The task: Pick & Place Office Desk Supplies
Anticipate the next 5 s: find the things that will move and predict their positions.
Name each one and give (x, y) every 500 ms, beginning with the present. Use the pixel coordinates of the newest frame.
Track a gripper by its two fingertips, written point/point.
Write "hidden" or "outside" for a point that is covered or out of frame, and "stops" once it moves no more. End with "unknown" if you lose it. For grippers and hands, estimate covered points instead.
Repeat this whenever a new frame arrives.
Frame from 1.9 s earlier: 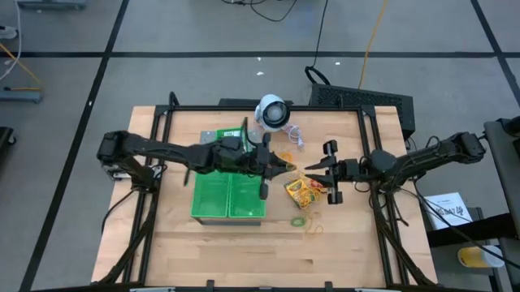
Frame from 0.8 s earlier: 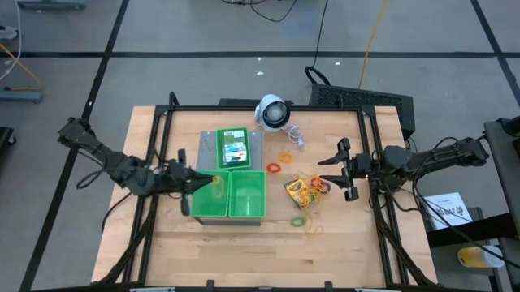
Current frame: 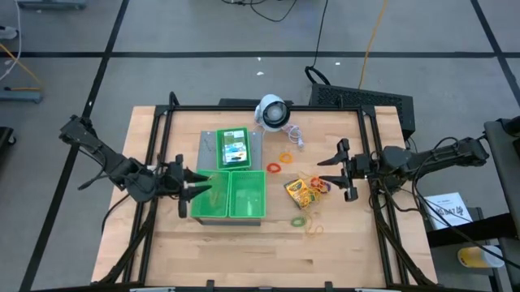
robot's left gripper: (211, 179)/(212, 186) (206, 185)/(205, 198) (203, 185)/(204, 195) (206, 183)/(208, 188) (207, 181)/(210, 189) (208, 164)/(209, 176) (213, 157)/(215, 171) (218, 148)/(222, 161) (219, 140)/(224, 153) (219, 139)/(224, 151) (220, 137)/(225, 148)
robot's right gripper: (320, 176)/(318, 165) (319, 177)/(318, 166) (319, 177)/(318, 166) (320, 177)/(318, 166) (320, 177)/(318, 166) (317, 179)/(316, 169) (311, 190)/(311, 181) (316, 218)/(313, 209) (320, 232)/(318, 223) (323, 225)/(322, 217) (325, 220)/(325, 220)

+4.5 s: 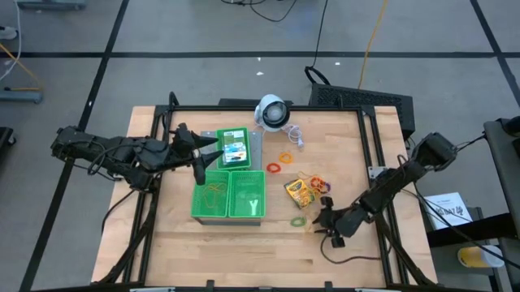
yellow rubber band: (313, 227) (313, 222) (313, 218) (313, 210) (314, 203) (314, 194) (310, 184) (300, 184) (294, 184) (291, 183) (265, 182)
robot's left gripper: (219, 139)/(224, 151) (220, 137)/(225, 148) (220, 137)/(226, 148) (226, 139)/(232, 151) (251, 152)/(254, 165) (277, 165)/(277, 179) (293, 170)/(293, 184) (296, 169)/(296, 183) (296, 169)/(296, 182) (294, 178)/(294, 178) (266, 173)/(266, 173)
robot's right gripper: (323, 225)/(322, 217) (325, 220)/(325, 220) (319, 219)/(319, 219) (316, 211)/(316, 211) (318, 199)/(318, 199) (318, 189)/(318, 189) (314, 178)/(314, 178) (304, 179)/(304, 179) (297, 180)/(297, 180) (296, 177)/(296, 177) (302, 179)/(302, 169)

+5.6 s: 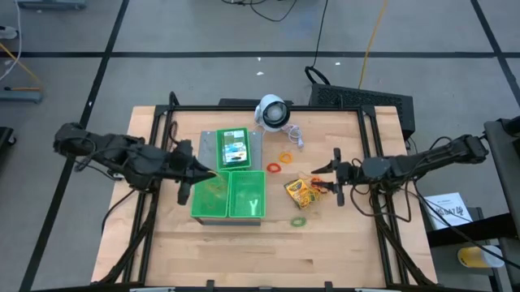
yellow rubber band: (218, 182) (216, 195) stops
robot's left gripper: (217, 174)/(217, 174) (216, 185)/(216, 186) (215, 186)/(216, 190) (214, 176)/(216, 191) (208, 155)/(211, 169) (205, 154)/(205, 166) (208, 150)/(209, 161) (207, 146)/(209, 157) stops
robot's right gripper: (312, 182)/(312, 173) (312, 181)/(312, 173) (312, 182)/(312, 173) (312, 181)/(312, 173) (317, 178)/(316, 170) (317, 179)/(316, 172) (323, 185)/(326, 177) (323, 191)/(326, 184) stops

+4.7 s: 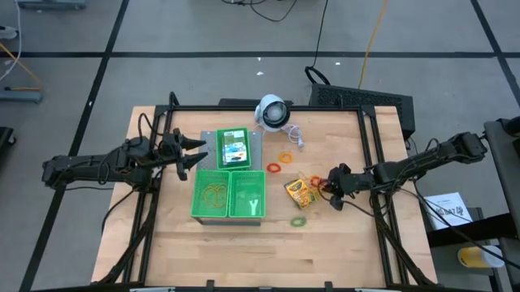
robot's right gripper: (323, 189)/(323, 188) (322, 192)/(324, 185) (322, 187)/(323, 185) (323, 187)/(323, 186) (321, 188)/(322, 186) (320, 187)/(320, 187) (311, 188)/(311, 188) (313, 196)/(313, 196) (307, 199)/(307, 192) (308, 202)/(308, 195) (313, 198)/(313, 193)

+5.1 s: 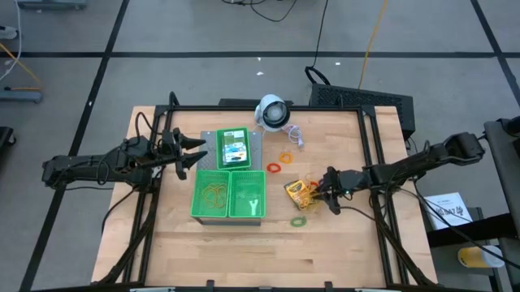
yellow rubber band: (311, 200) (311, 200) (309, 197) (310, 192) (305, 189) (294, 188) (291, 190) (283, 186) (238, 176) (220, 180) (219, 185)
robot's left gripper: (206, 142)/(208, 152) (206, 142)/(208, 152) (206, 142)/(208, 152) (218, 145)/(218, 156) (260, 162)/(259, 177) (288, 176)/(288, 191) (290, 178)/(290, 189) (285, 180)/(285, 180) (240, 175)/(240, 175) (222, 181)/(222, 182) (219, 179)/(223, 184)
robot's right gripper: (313, 197)/(313, 193) (315, 193)/(315, 193) (306, 191)/(306, 191) (312, 184)/(312, 184) (303, 182)/(303, 182) (289, 181)/(289, 181) (287, 182)/(287, 182) (290, 182)/(289, 180) (312, 187)/(309, 179) (323, 184)/(321, 176) (323, 184)/(321, 177)

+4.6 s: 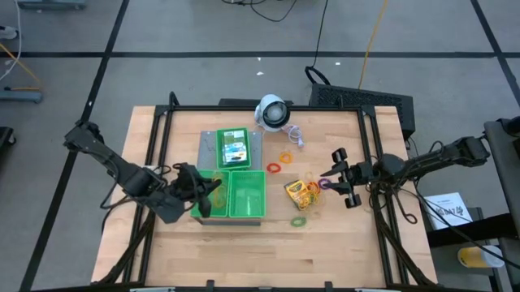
robot's left gripper: (221, 181)/(221, 181) (219, 180)/(224, 187) (224, 184)/(228, 197) (212, 157)/(215, 172) (200, 146)/(202, 158) (195, 145)/(197, 157) (198, 144)/(201, 156) (198, 144)/(201, 156) (196, 141)/(199, 153) (196, 140)/(199, 152) (194, 138)/(194, 150)
robot's right gripper: (323, 184)/(321, 176) (323, 184)/(321, 177) (323, 184)/(321, 177) (323, 184)/(321, 177) (316, 176)/(316, 169) (308, 190)/(308, 183) (321, 197)/(322, 192) (320, 198)/(321, 194) (318, 194)/(318, 194) (313, 189)/(313, 189) (318, 192)/(318, 192)

